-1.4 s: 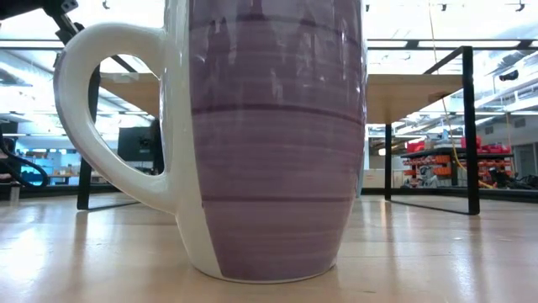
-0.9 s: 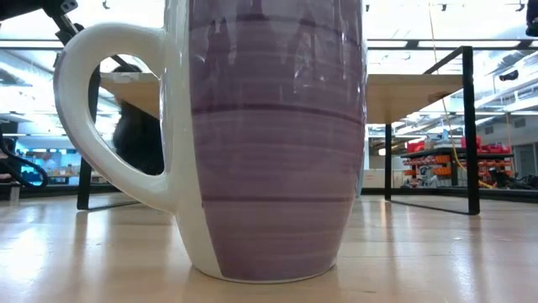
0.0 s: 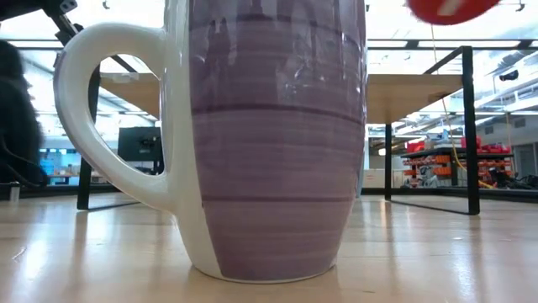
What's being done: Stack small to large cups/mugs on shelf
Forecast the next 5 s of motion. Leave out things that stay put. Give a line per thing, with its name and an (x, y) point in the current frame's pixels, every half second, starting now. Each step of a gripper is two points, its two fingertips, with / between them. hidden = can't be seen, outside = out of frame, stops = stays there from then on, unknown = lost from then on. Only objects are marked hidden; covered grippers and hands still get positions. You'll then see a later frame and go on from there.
red mug: (452, 2) (405, 25) (364, 44) (363, 41) (367, 39) (372, 40) (377, 42) (382, 44) (373, 44) (368, 45) (367, 45)
right gripper: outside outside (353, 35)/(363, 37) (355, 32)/(365, 34) (361, 29)/(374, 30) (364, 32)/(385, 37) (367, 35)/(396, 44) (370, 38)/(407, 51) (370, 32)/(394, 38) (370, 26)/(386, 29) (372, 21)/(383, 23)

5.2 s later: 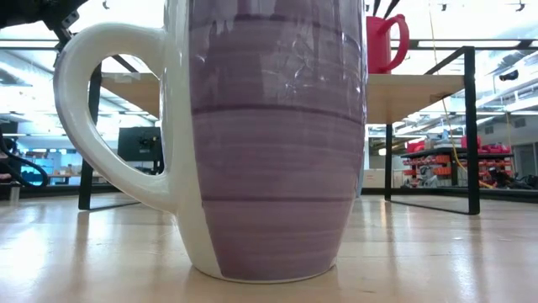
right gripper: (372, 19)/(382, 21) (335, 46)/(346, 48) (330, 94)/(345, 96) (319, 126)/(343, 128) (318, 142)/(347, 144) (321, 148)/(353, 149) (325, 153)/(359, 155) (330, 158)/(361, 160) (327, 152)/(358, 154) (316, 125)/(342, 126) (307, 72)/(332, 73)

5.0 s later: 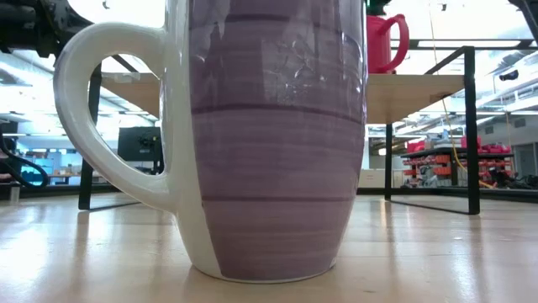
right gripper: (307, 72)/(332, 73) (293, 24)/(320, 26) outside outside outside outside outside outside outside outside outside

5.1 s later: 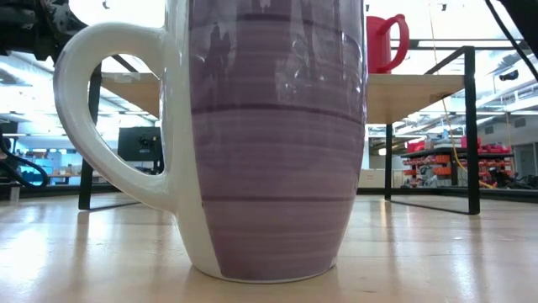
right gripper: outside outside outside outside outside (315, 35)/(328, 37) (327, 42)/(338, 44) outside outside outside outside

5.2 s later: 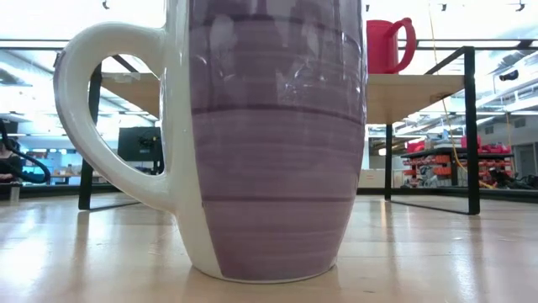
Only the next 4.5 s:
purple and white mug: (244, 128) (244, 128) (244, 128) (244, 128) (226, 127) (204, 127) (182, 126) (182, 126) (178, 126) (157, 127)
right gripper: outside outside outside outside outside outside (296, 103)/(303, 106) (330, 95)/(337, 99) (349, 81)/(358, 89) (285, 95)/(295, 104)

